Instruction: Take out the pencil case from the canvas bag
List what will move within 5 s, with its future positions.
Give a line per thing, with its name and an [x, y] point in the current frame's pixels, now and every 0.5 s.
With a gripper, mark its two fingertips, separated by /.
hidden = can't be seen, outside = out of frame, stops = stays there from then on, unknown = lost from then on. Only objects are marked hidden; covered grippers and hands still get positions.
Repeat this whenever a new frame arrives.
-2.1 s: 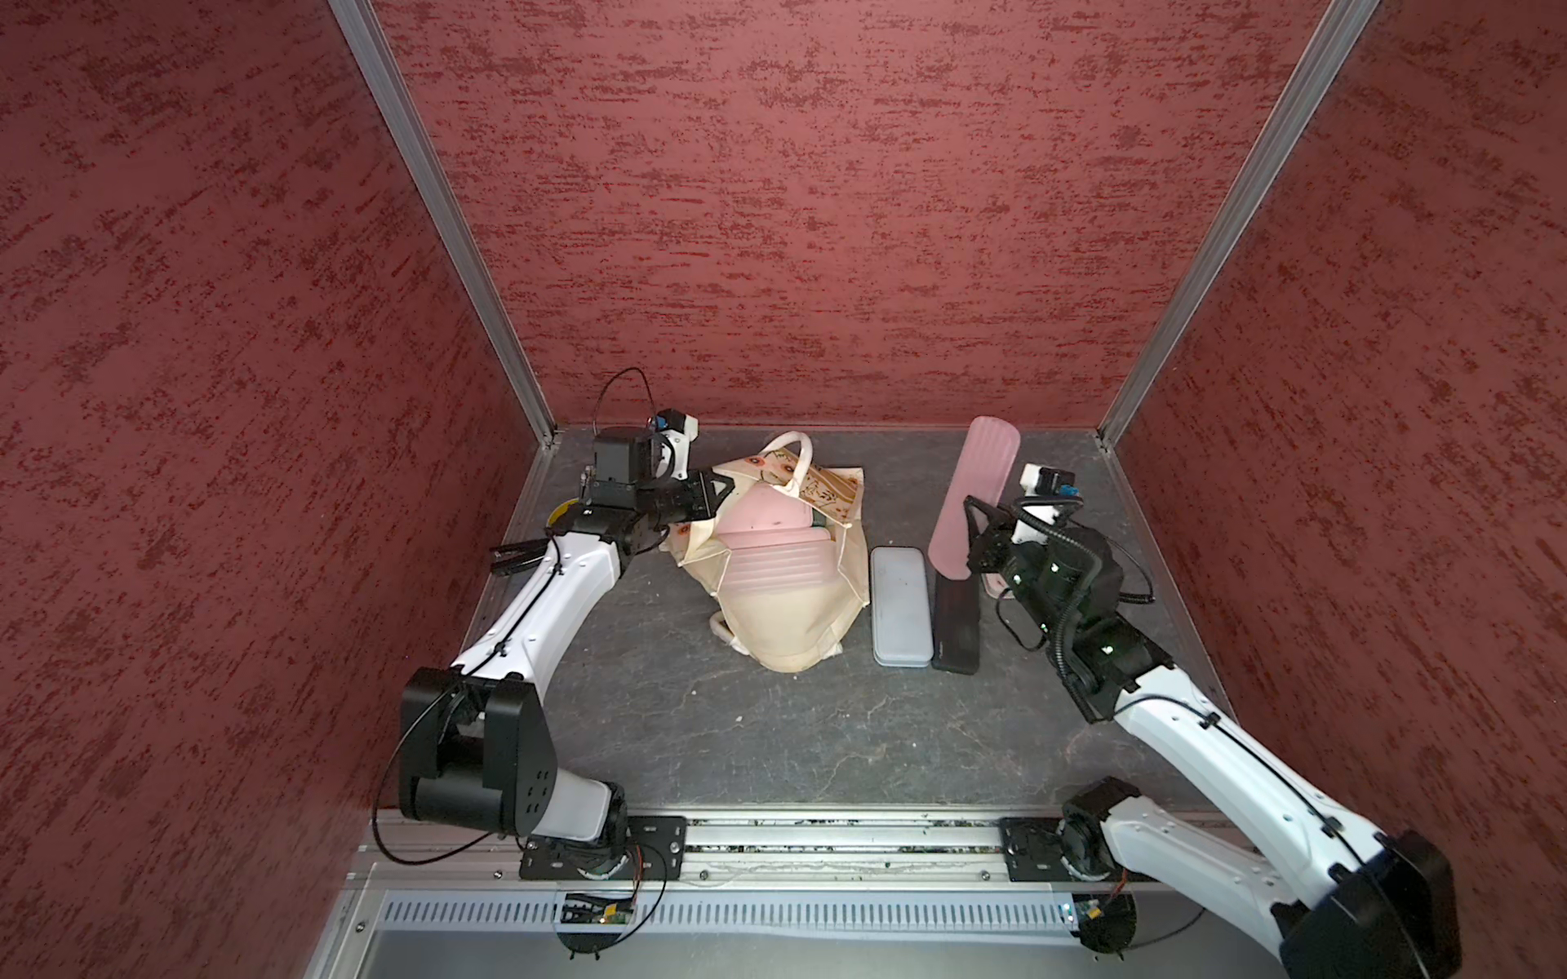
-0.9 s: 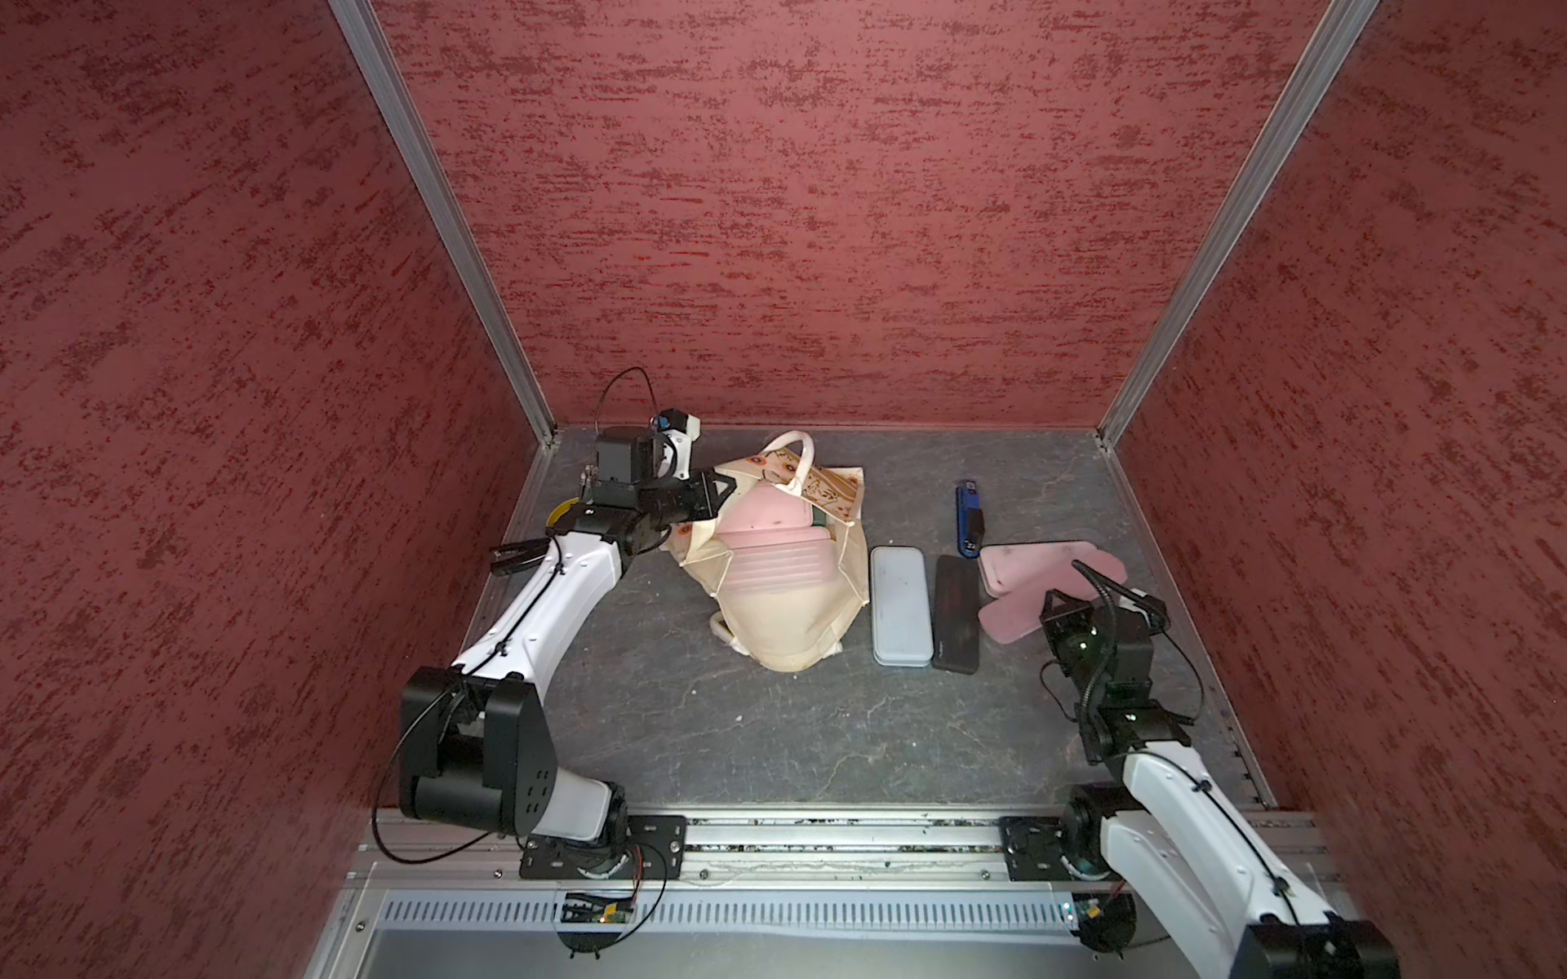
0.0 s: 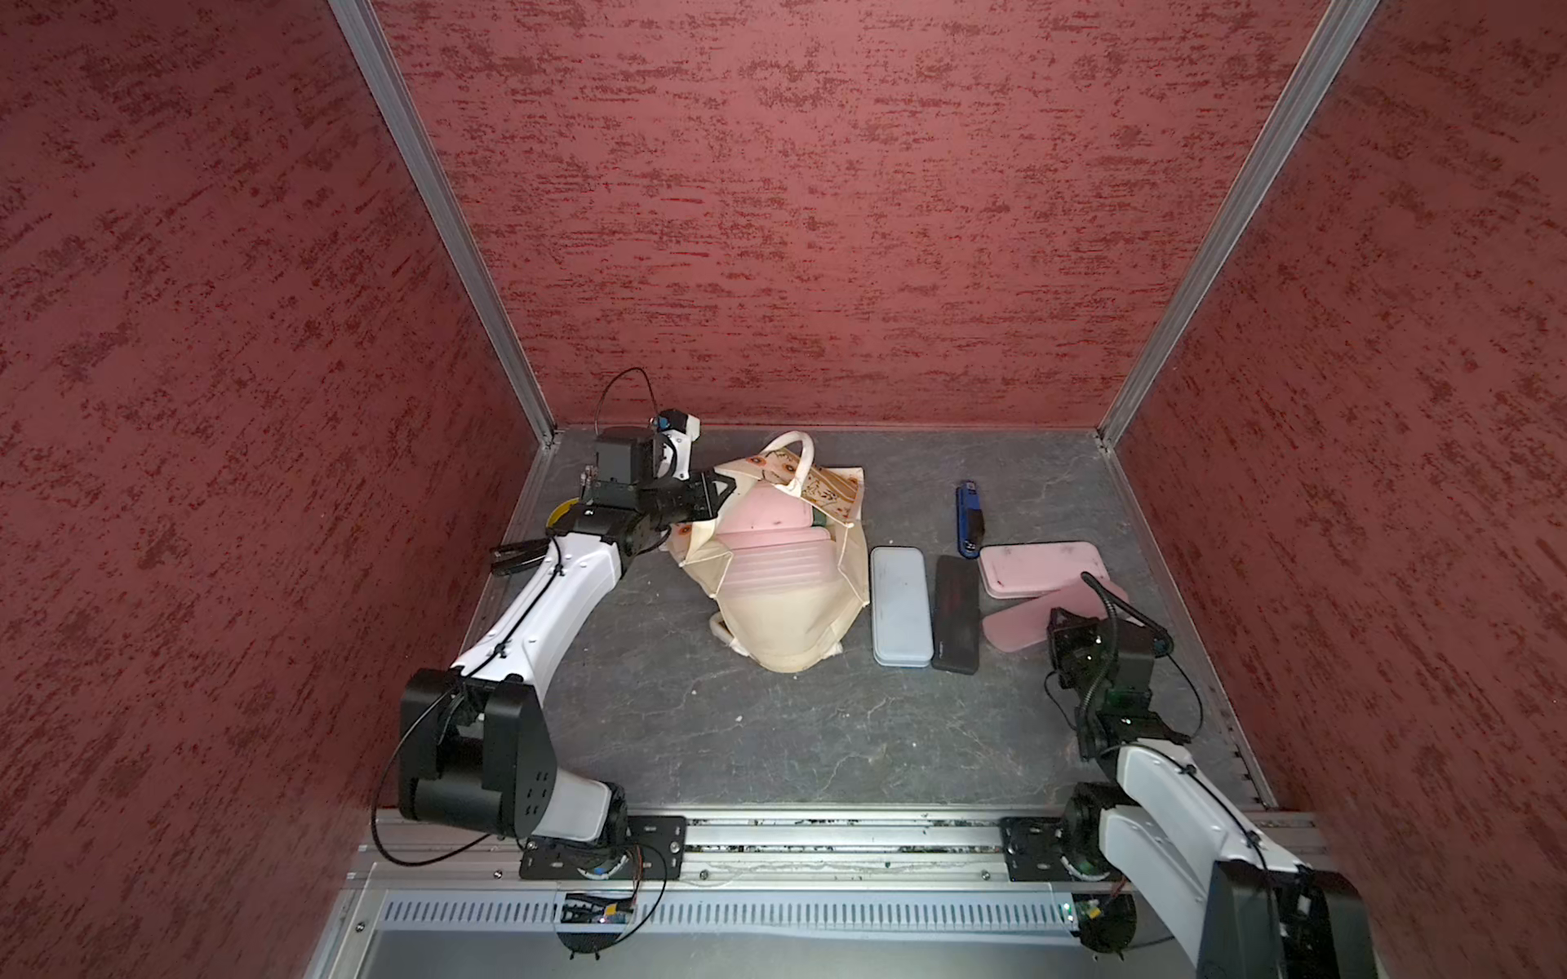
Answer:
right gripper: [1058, 607]/[1053, 627] [1058, 612]/[1055, 629] [1060, 609]/[1058, 627] [1060, 597]/[1058, 620] [1062, 591]/[1058, 615] [1059, 590]/[1056, 616] [1054, 587]/[1052, 616] [1052, 585]/[1051, 613] [1060, 571]/[1056, 603] [1050, 553]/[1047, 586] [975, 513]/[978, 556]

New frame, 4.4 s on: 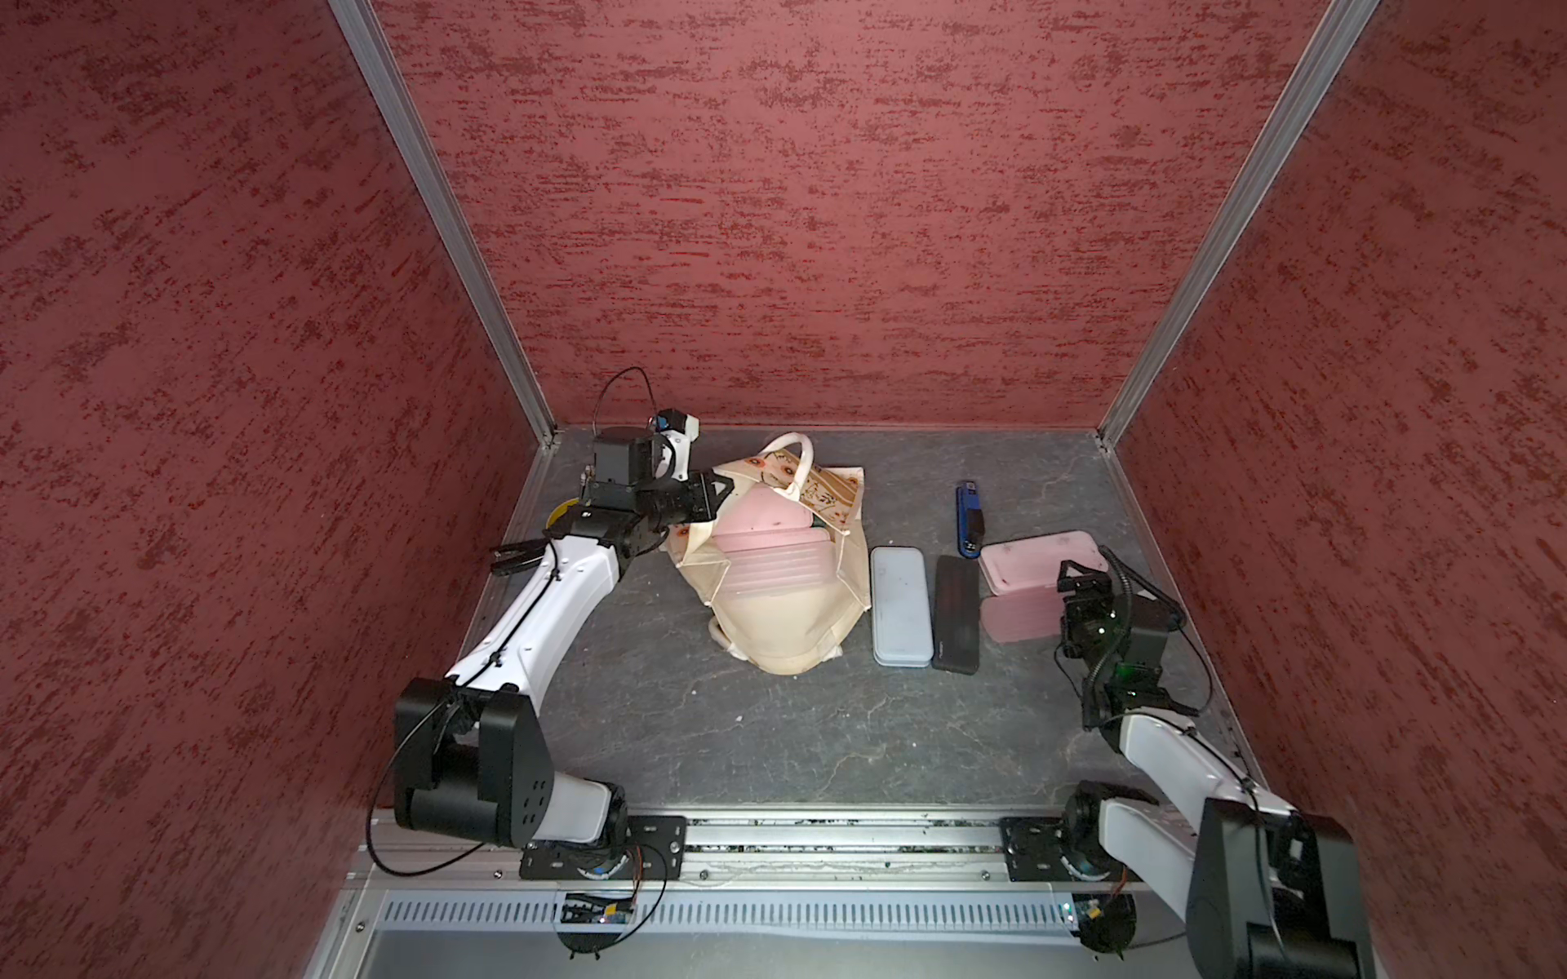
right gripper: [1065, 560]/[1060, 592] [990, 521]/[992, 562] [914, 481]/[924, 531] [829, 519]/[857, 563] [771, 560]/[788, 613] [769, 560]/[761, 623] [766, 570]/[760, 624] [759, 563]/[752, 619] [777, 555]/[769, 609] [771, 551]/[764, 605] [765, 549]/[757, 603]

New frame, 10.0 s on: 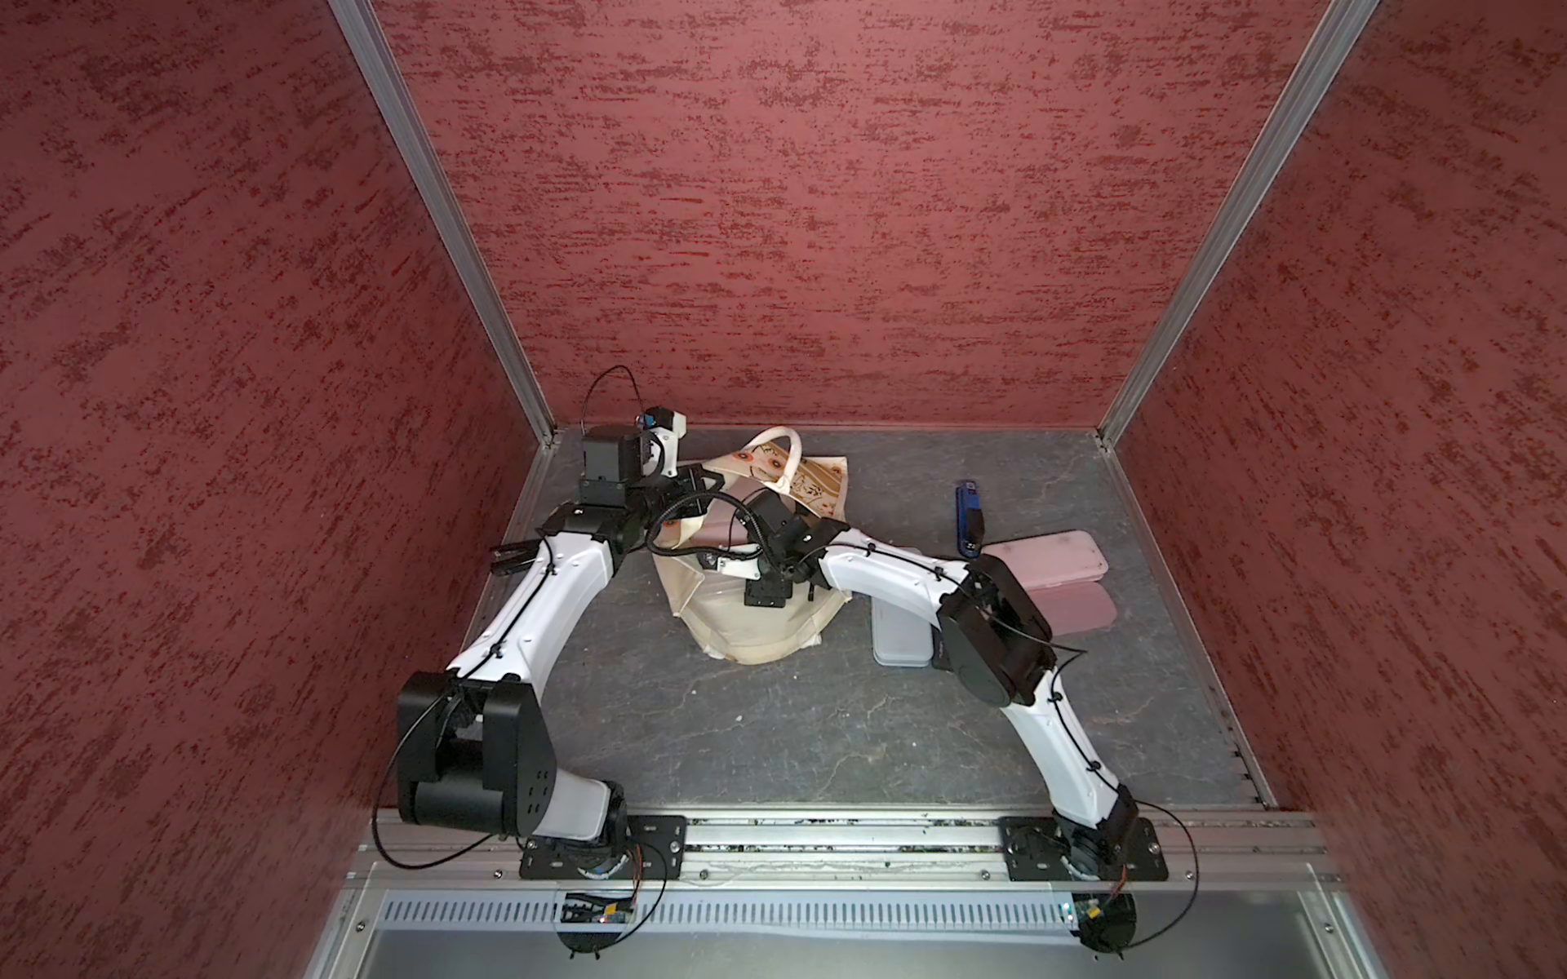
translucent frosted pencil case: [752, 553] [755, 555] [758, 558] [774, 565] [792, 573] [807, 553] [830, 524] [885, 497] [912, 491] [916, 472] [911, 479]
right gripper: [747, 553]/[744, 592] [749, 560]/[745, 597] [751, 566]/[747, 601] [758, 576]/[763, 597] [765, 585]/[784, 591] [776, 563]/[798, 569] [799, 531]/[820, 541] [856, 500]/[875, 513] [886, 486]/[900, 502] [895, 464]/[902, 483] [890, 468]/[898, 488]

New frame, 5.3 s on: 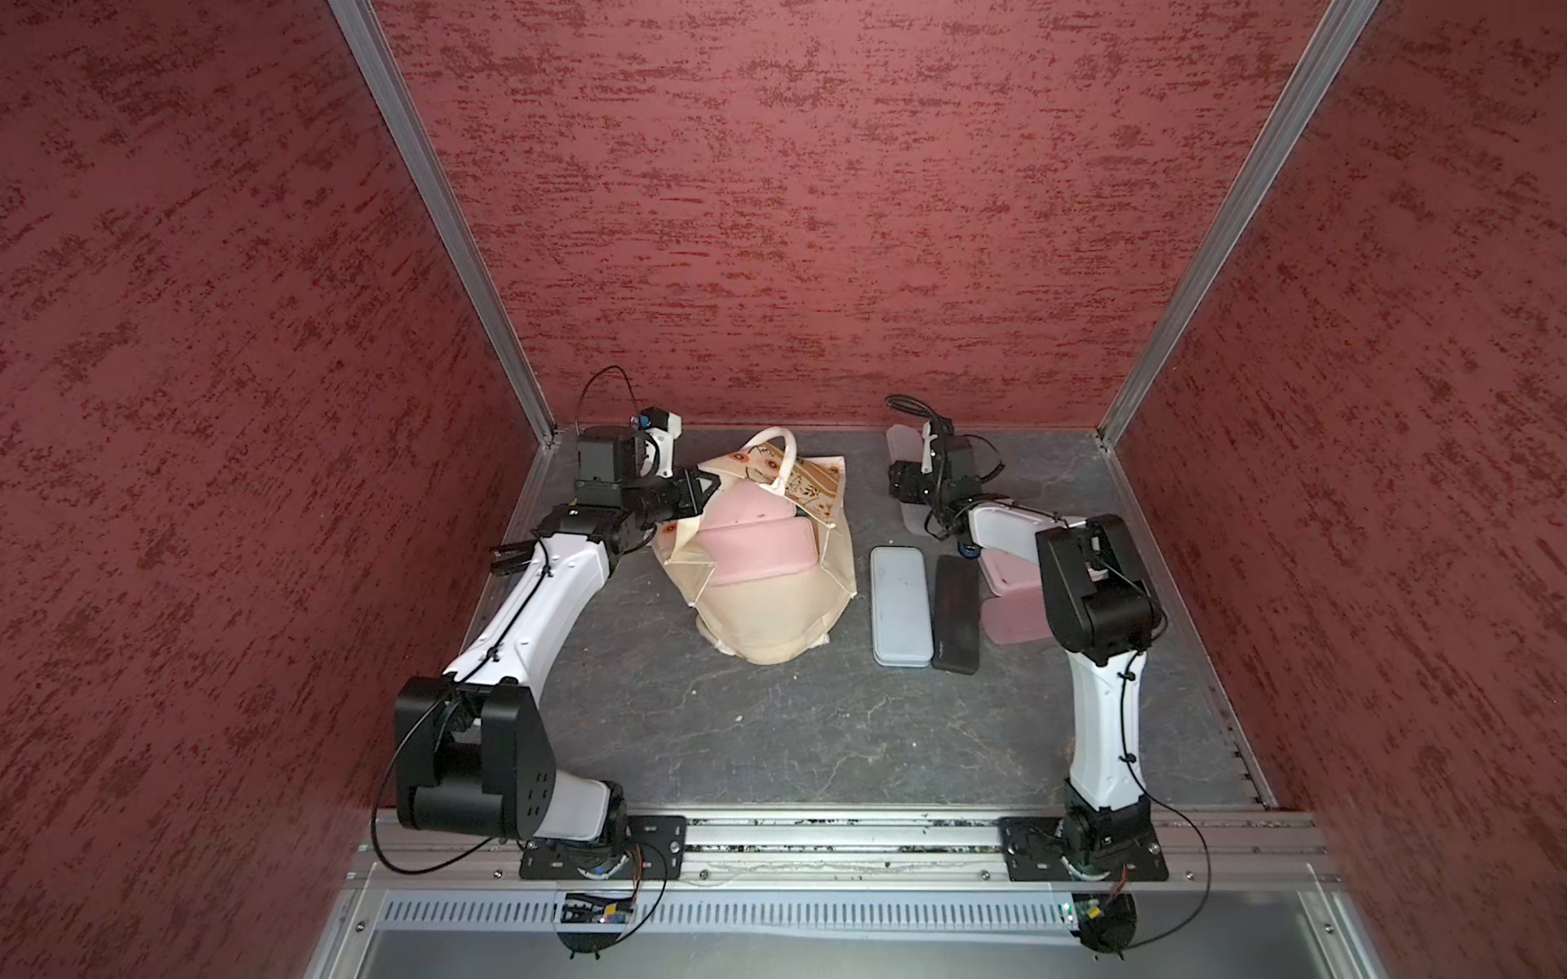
right gripper: [889, 470]/[896, 489] [896, 475]/[899, 497] [897, 469]/[896, 493] [898, 463]/[894, 490] [852, 492]/[864, 517] [799, 525]/[829, 549] [757, 583]/[797, 597] [747, 591]/[777, 610] [758, 547]/[768, 586] [759, 535]/[762, 577] [766, 525]/[764, 565]

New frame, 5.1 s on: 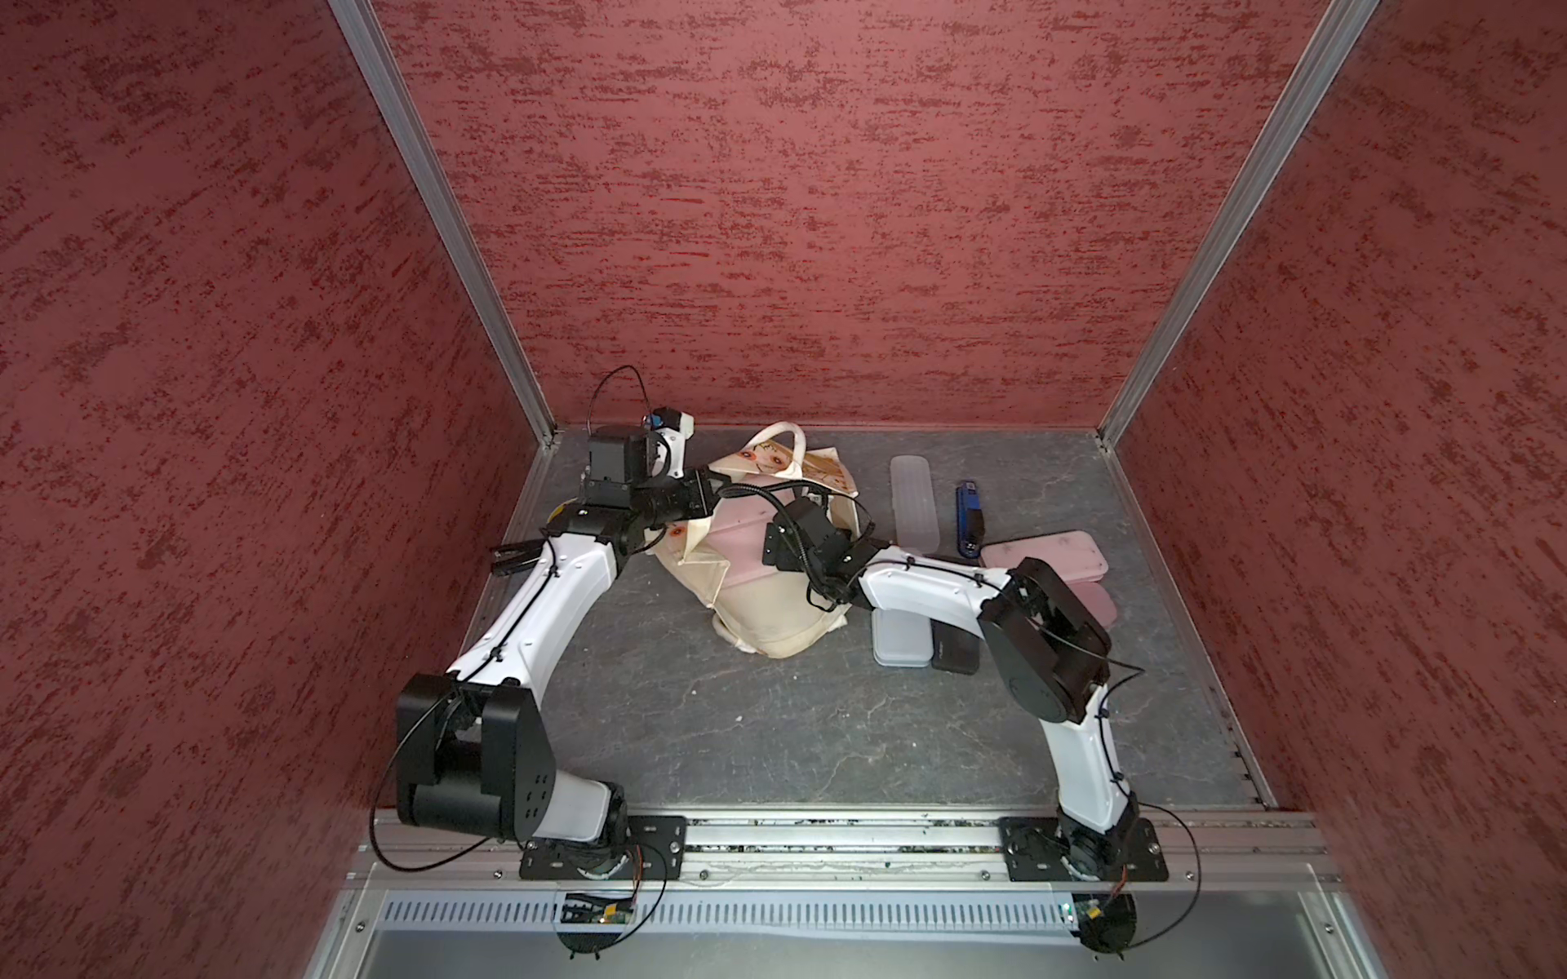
right gripper: [766, 524]/[764, 563] [774, 524]/[766, 563] [771, 546]/[774, 578] [754, 556]/[764, 592] [759, 534]/[757, 570] [766, 536]/[761, 568] [764, 547]/[767, 577] [763, 559]/[773, 587] [760, 563]/[776, 591] [757, 558]/[776, 586] [753, 553]/[776, 582]

